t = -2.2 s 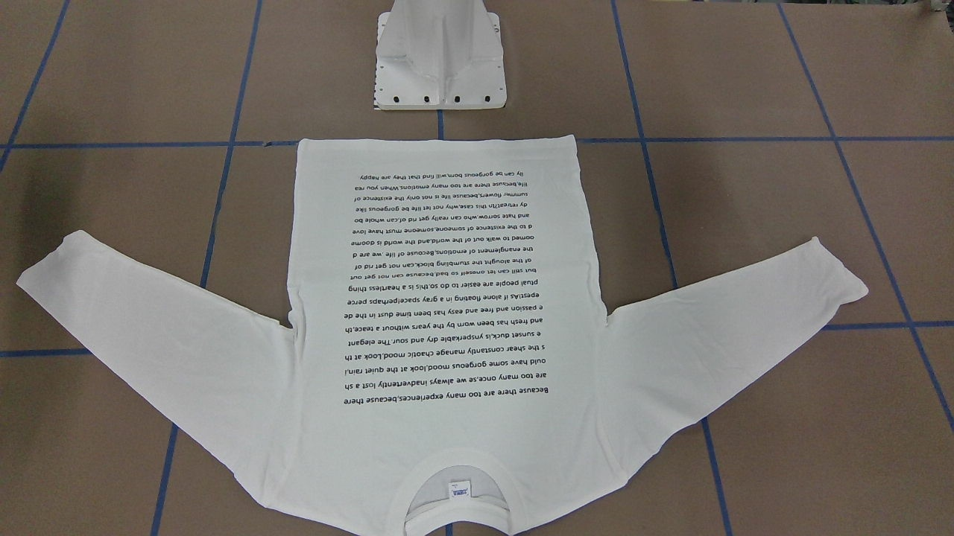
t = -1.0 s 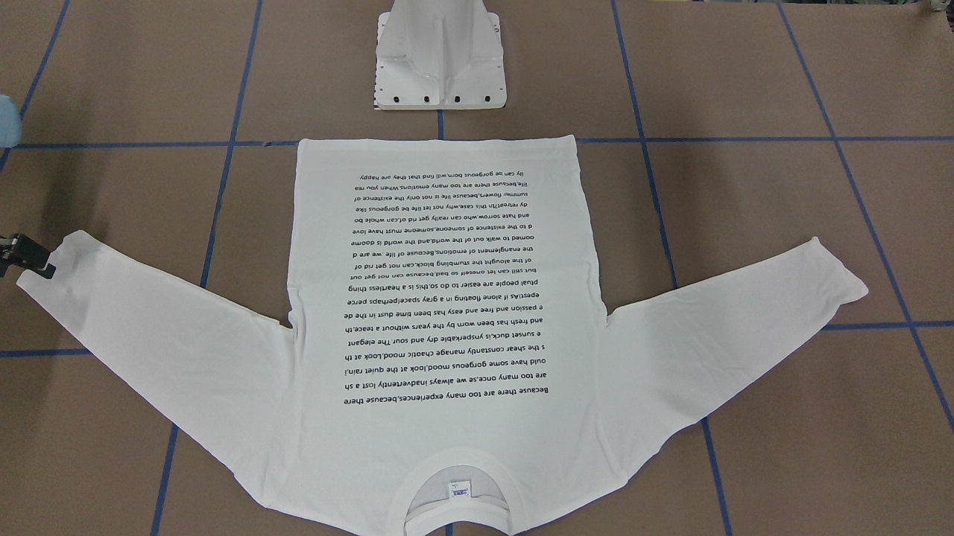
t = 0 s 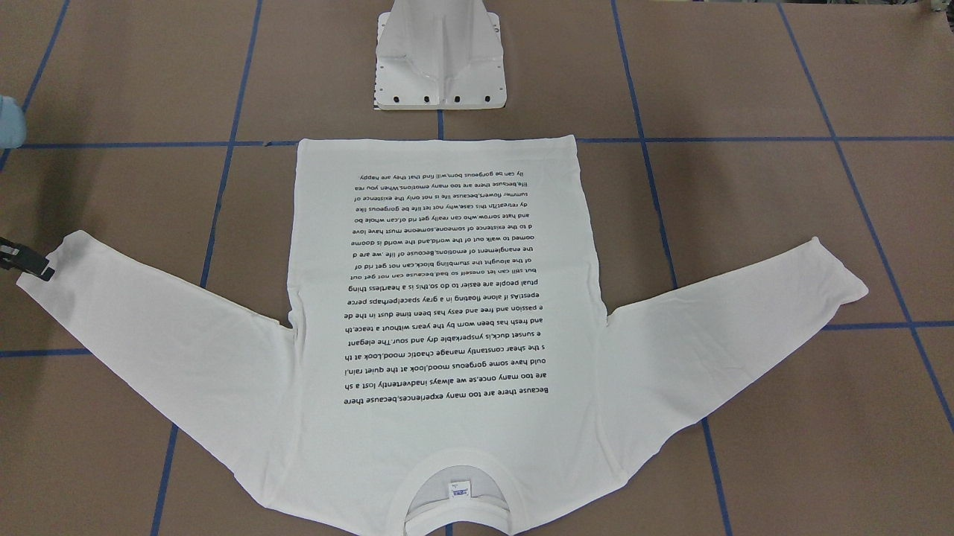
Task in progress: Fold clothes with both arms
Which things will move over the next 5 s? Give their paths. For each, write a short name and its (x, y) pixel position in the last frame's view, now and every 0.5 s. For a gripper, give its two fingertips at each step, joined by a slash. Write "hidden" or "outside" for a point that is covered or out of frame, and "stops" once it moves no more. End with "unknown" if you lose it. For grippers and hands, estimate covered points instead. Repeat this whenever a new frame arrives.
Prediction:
white long-sleeve shirt: (443, 341) (443, 341) (444, 341) (445, 341) (453, 342) (474, 345) (479, 344) stops
robot's left gripper: outside outside outside outside outside outside outside outside outside outside/(953, 204) (935, 258)/(893, 250)
robot's right gripper: (50, 276)/(14, 266) (49, 279)/(20, 270) (41, 274)/(38, 273) (52, 259)/(51, 259) (197, 280)/(197, 280) (439, 330)/(438, 329) (570, 304)/(569, 304) (602, 285)/(601, 285) (613, 285)/(601, 283) (639, 286)/(589, 277) (580, 305)/(527, 291)

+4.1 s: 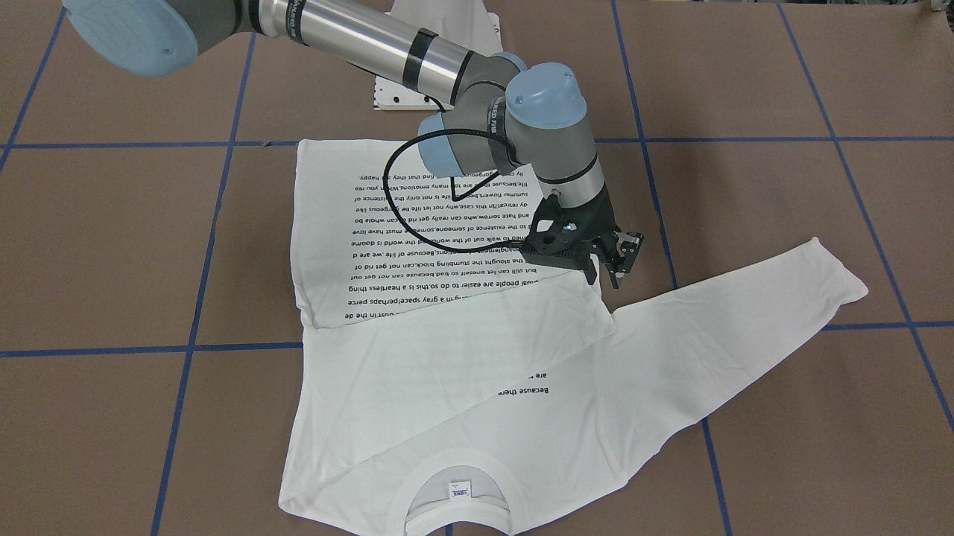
white long-sleeve shirt: (486, 342) (486, 342) (486, 342) (486, 342) (485, 342) (485, 342) (483, 342) (472, 342) (461, 342) (454, 341) (449, 338)
robot's left gripper: outside outside/(950, 210) (925, 262)/(885, 254) (883, 278)/(846, 272) (865, 278)/(834, 272) (851, 279)/(841, 278) (829, 283)/(829, 282) (773, 277)/(773, 277) (550, 255)/(550, 255) (354, 278)/(353, 278) (302, 280)/(300, 280)
robot's right gripper: (616, 286)/(598, 283) (640, 288)/(585, 278) (571, 307)/(518, 292) (532, 318)/(482, 299) (526, 319)/(477, 300) (526, 318)/(477, 300) (417, 315)/(373, 297) (152, 314)/(108, 305) (42, 296)/outside (35, 288)/outside (30, 278)/outside

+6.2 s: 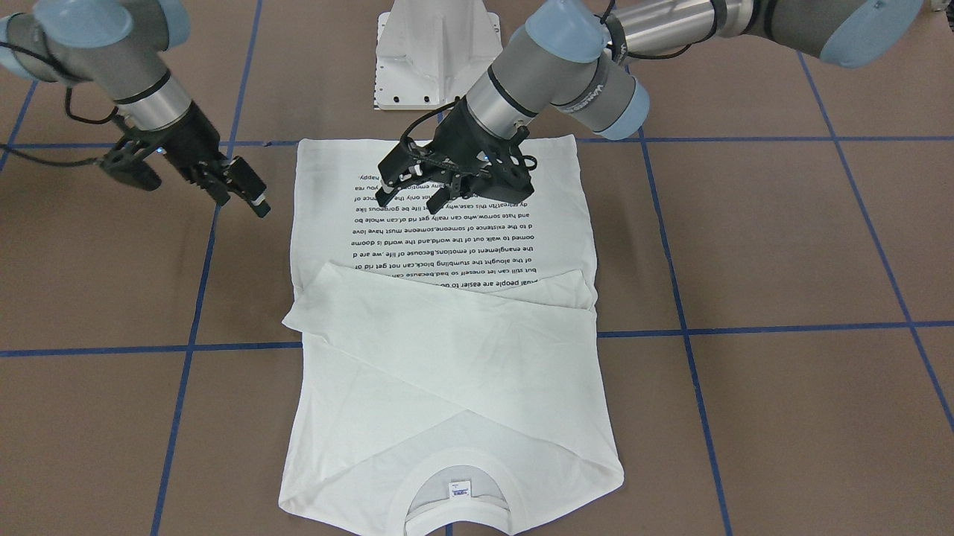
white long-sleeve shirt: (449, 338) (449, 338) (449, 338) (449, 338) (449, 338) (449, 338) (449, 338) (449, 338) (449, 337) (447, 325) (441, 296)
robot's left gripper: (440, 213)/(394, 204) (464, 222)/(420, 214) (471, 226)/(428, 219) (472, 226)/(428, 220) (493, 221)/(451, 218) (541, 164)/(506, 171) (573, 145)/(544, 154) (576, 137)/(549, 146) (565, 139)/(560, 141) (548, 117)/(548, 118) (528, 75)/(528, 75)
robot's right gripper: (297, 193)/(261, 181) (332, 152)/(298, 136) (328, 154)/(297, 137) (316, 152)/(304, 146) (311, 140)/(310, 139) (309, 138)/(308, 137) (312, 137)/(311, 136) (313, 138)/(312, 137) (313, 138)/(312, 137) (313, 123)/(312, 122) (302, 88)/(301, 87)

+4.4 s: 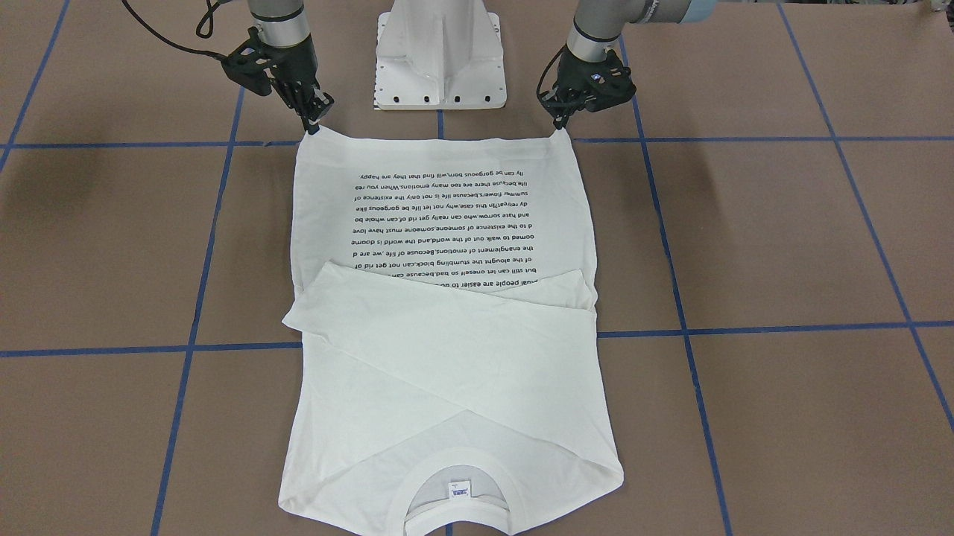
white long-sleeve shirt: (449, 337) (442, 298) (442, 308) (443, 326) (444, 349) (443, 360) (443, 364) (447, 370) (455, 376) (463, 382) (464, 384)
robot's left gripper: (555, 129)/(555, 129) (530, 81)/(530, 81) (540, 90)/(540, 90) (566, 201)/(566, 201) (599, 304)/(599, 304) (609, 360)/(609, 360) (606, 388)/(606, 388) (625, 406)/(624, 406) (640, 413)/(640, 413) (658, 405)/(657, 405) (662, 402)/(662, 402)
robot's right gripper: (314, 133)/(313, 132) (304, 92)/(303, 91) (299, 117)/(298, 116) (288, 234)/(286, 233) (264, 340)/(262, 339) (262, 410)/(261, 409) (265, 428)/(264, 427) (272, 434)/(271, 433) (283, 442)/(281, 441) (285, 457)/(284, 456) (288, 455)/(286, 454)

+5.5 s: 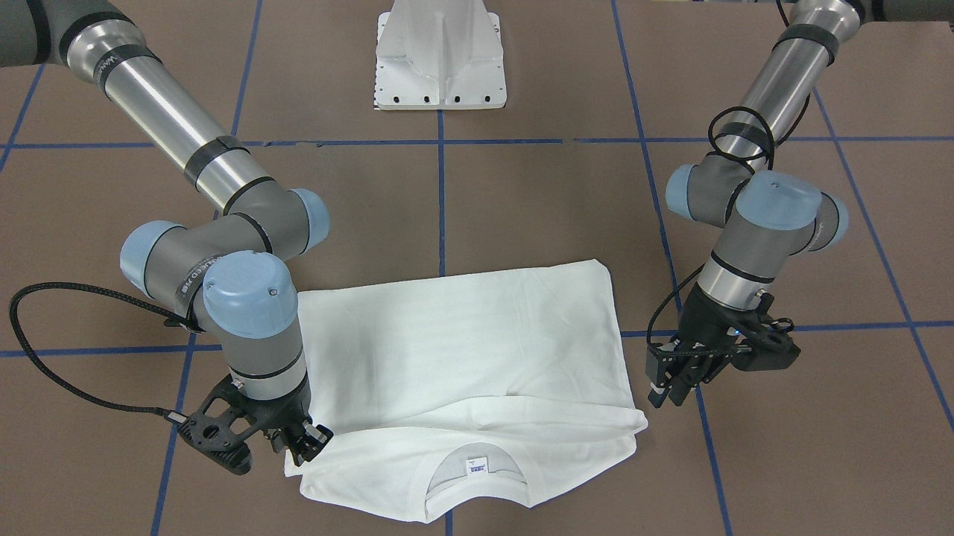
white long-sleeve shirt: (462, 384) (462, 384) (462, 384) (462, 384) (461, 383) (425, 344) (361, 273) (352, 248) (343, 224) stops
robot's left gripper: (671, 405)/(656, 406) (675, 404)/(652, 406) (676, 404)/(651, 406) (676, 403)/(650, 405) (676, 403)/(651, 405) (675, 403)/(650, 405) (657, 394)/(632, 394) (583, 314)/(560, 313) (517, 201)/(494, 203) (500, 190)/(474, 196) (493, 201)/(470, 207)
robot's right gripper: (300, 460)/(284, 450) (314, 451)/(276, 427) (322, 347)/(287, 324) (320, 315)/(288, 293) (318, 316)/(303, 306) (297, 266)/(296, 265) (283, 128)/(281, 127) (299, 49)/(279, 37) (301, 122)/(264, 96) (280, 196)/(241, 168) (275, 205)/(237, 177)

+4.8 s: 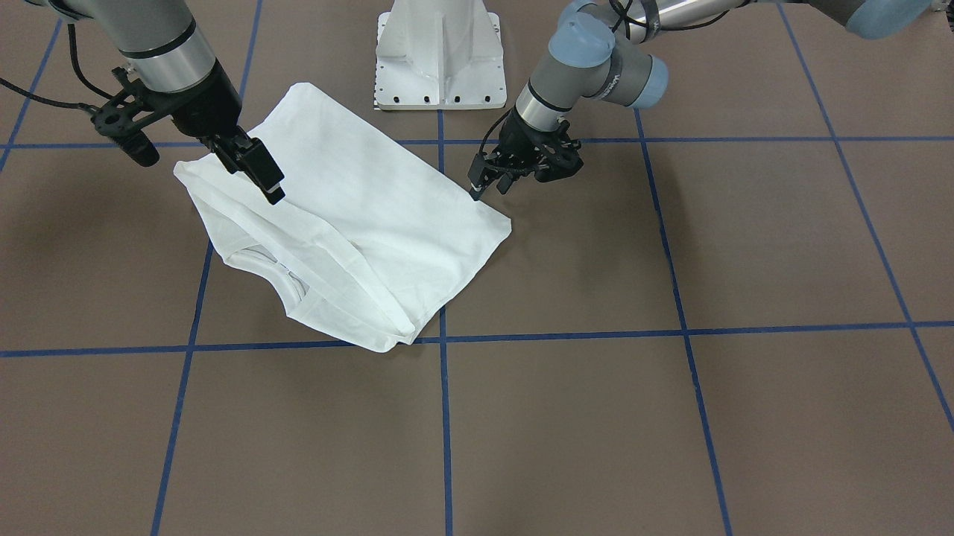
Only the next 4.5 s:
white long-sleeve shirt: (341, 220) (350, 226) (359, 231) (383, 262) (412, 301) (441, 340) stops
robot's left gripper: (494, 198)/(470, 203) (493, 208)/(475, 212) (497, 230)/(496, 230) (536, 324)/(535, 324) (549, 425)/(547, 425) (547, 452)/(544, 454) (569, 394)/(544, 399) (583, 373)/(559, 377) stops
robot's right gripper: (277, 202)/(239, 174) (274, 207)/(236, 178) (274, 210)/(237, 180) (278, 213)/(241, 183) (286, 211)/(248, 182) (309, 208)/(268, 183) (359, 211)/(313, 194) (393, 222)/(341, 217) (402, 220)/(353, 220) (357, 219)/(306, 223)

